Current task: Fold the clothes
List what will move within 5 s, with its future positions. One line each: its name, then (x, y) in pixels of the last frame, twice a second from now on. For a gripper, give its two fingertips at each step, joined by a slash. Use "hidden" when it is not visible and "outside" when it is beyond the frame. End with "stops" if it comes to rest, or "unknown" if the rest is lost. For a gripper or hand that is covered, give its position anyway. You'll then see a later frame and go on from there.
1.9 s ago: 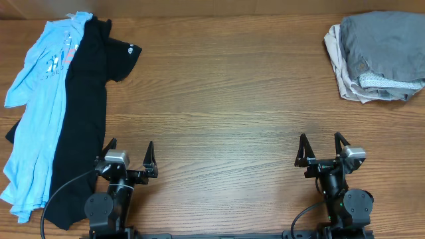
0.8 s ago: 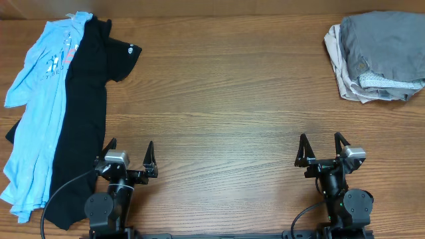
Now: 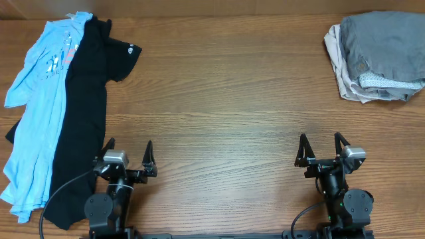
light blue T-shirt: (41, 112) (41, 112) (41, 112) (41, 112) (41, 112) (41, 112) (41, 112) (42, 110) (105, 99) (167, 88) (194, 125)
robot's left gripper: (115, 139)/(149, 141) (107, 142)/(142, 139) (103, 138)/(141, 138) (88, 98)/(129, 96) (83, 39)/(120, 37) (14, 84)/(43, 67) (49, 80)/(63, 75) (60, 75)/(60, 75) (40, 36)/(40, 36) (178, 45)/(178, 45) (230, 109)/(239, 115)
robot's right gripper: (303, 135)/(335, 134) (302, 135)/(335, 134) (297, 137)/(330, 130) (293, 117)/(324, 113) (270, 116)/(295, 118) (268, 125)/(293, 127) (268, 123)/(293, 124) (268, 122)/(292, 123) (268, 117)/(290, 117) (291, 98)/(323, 97) (332, 86)/(365, 97)

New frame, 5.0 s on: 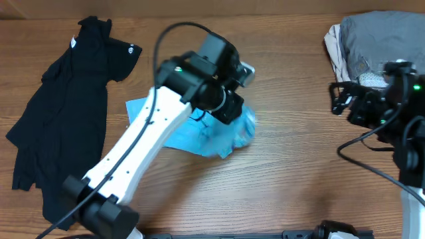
light blue T-shirt: (194, 125) (207, 127) (207, 127) (211, 122) (214, 117) (269, 106) (269, 105) (270, 105) (270, 105) (270, 105) (264, 105)
robot's left gripper: (230, 109)/(239, 115) (161, 79)/(182, 82) (150, 86)/(169, 84) (153, 88)/(172, 87) (153, 88)/(172, 86) (153, 84)/(172, 83) (160, 85)/(178, 87) (209, 99)/(224, 102) (196, 110)/(209, 110) (203, 106)/(209, 106) (204, 109)/(204, 109)
robot's right gripper: (332, 86)/(365, 97) (305, 87)/(335, 90) (235, 106)/(261, 102) (234, 111)/(251, 107) (244, 116)/(244, 116) (306, 73)/(306, 73) (298, 73)/(298, 73) (299, 75)/(299, 75) stops

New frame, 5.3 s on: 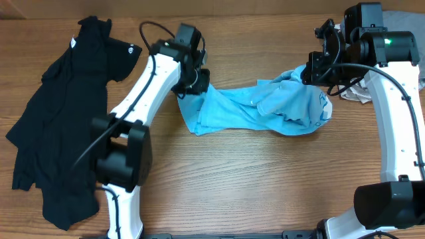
light blue T-shirt: (260, 106) (235, 101) (231, 106) (230, 106) (230, 107) (238, 98) (233, 83) (213, 117) (228, 127) (257, 67) (272, 26)
robot's left gripper: (200, 89)/(200, 89) (157, 43)/(157, 43) (154, 51)/(155, 51) (154, 53)/(154, 53) (154, 54)/(154, 54) (145, 52)/(146, 52) (104, 38)/(105, 38) (36, 82)/(36, 82) (63, 49)/(63, 49) outside outside
robot's right gripper: (302, 77)/(303, 77) (303, 83)/(318, 87) (258, 90)/(272, 90) (224, 106)/(238, 105) (235, 108)/(239, 108) (302, 63)/(302, 63) (382, 54)/(382, 54) outside outside outside outside

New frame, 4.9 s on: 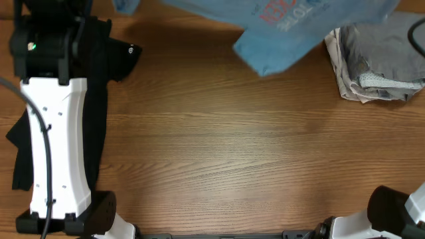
light blue T-shirt: (279, 13) (253, 60) (239, 85) (234, 97) (231, 108) (230, 104) (229, 99) (229, 99) (229, 98) (232, 96) (234, 99)
robot's left gripper: outside (109, 53)/(110, 53) (116, 96)/(116, 96) (130, 152)/(130, 152) (137, 160)/(137, 160) (131, 138)/(131, 138) (112, 134)/(112, 134) (117, 131)/(117, 131) (112, 120)/(112, 120) (114, 129)/(114, 129) (97, 140)/(97, 140)
robot's right gripper: outside (386, 42)/(386, 42) (380, 91)/(380, 91) (360, 142)/(360, 142) (357, 125)/(357, 125) (351, 89)/(351, 89) (338, 78)/(338, 78) (326, 76)/(326, 76) (325, 74)/(325, 74) (330, 73)/(330, 73) (382, 106)/(382, 106)

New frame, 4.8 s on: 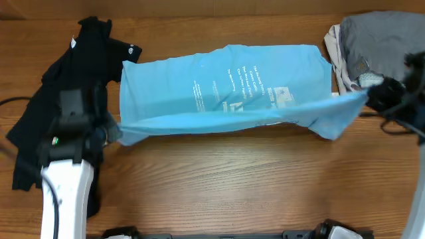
light blue T-shirt: (238, 93) (227, 112) (226, 117) (225, 122) (224, 126) stops
robot's left gripper: (102, 130)/(102, 130) (87, 157)/(87, 157) (81, 161)/(81, 161) (98, 140)/(98, 140) (109, 137)/(109, 137) (109, 136)/(109, 136) (108, 145)/(109, 145) (111, 167)/(111, 167) (105, 170)/(114, 166) (98, 156)/(117, 149) (114, 102)/(138, 96)
robot's right gripper: (369, 90)/(369, 90) (392, 134)/(392, 134) (388, 117)/(388, 117) (351, 93)/(351, 93) (330, 94)/(330, 94) (329, 93)/(329, 93) (329, 103)/(329, 103) (341, 130)/(341, 130) (343, 130)/(352, 136) (345, 114)/(353, 118) (306, 71)/(316, 72)

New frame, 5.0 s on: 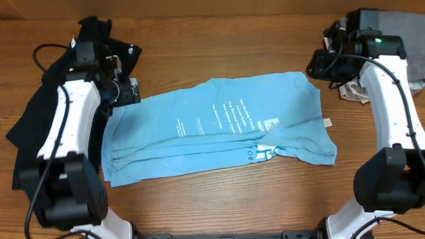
light blue T-shirt: (223, 127) (223, 127) (223, 127) (223, 127) (223, 127) (223, 127) (223, 127) (220, 124) (221, 130) (225, 137) (232, 143)
robot's left gripper: (114, 102)/(138, 96) (120, 105)/(141, 103) (113, 108)/(127, 106) (122, 116)/(122, 116) (119, 114)/(119, 114) (119, 114)/(119, 114) (119, 114)/(119, 114) (110, 102)/(111, 102) (110, 112)/(110, 112) (112, 129)/(112, 129) (122, 151)/(122, 151)
robot's right gripper: (306, 71)/(316, 72) (304, 77)/(313, 79) (304, 77)/(313, 78) (305, 66)/(313, 67) (293, 62)/(305, 64) (285, 71)/(302, 73) (292, 77)/(294, 78) (303, 73)/(303, 73) (316, 87)/(316, 87) (332, 102)/(332, 102) (328, 127)/(328, 127)

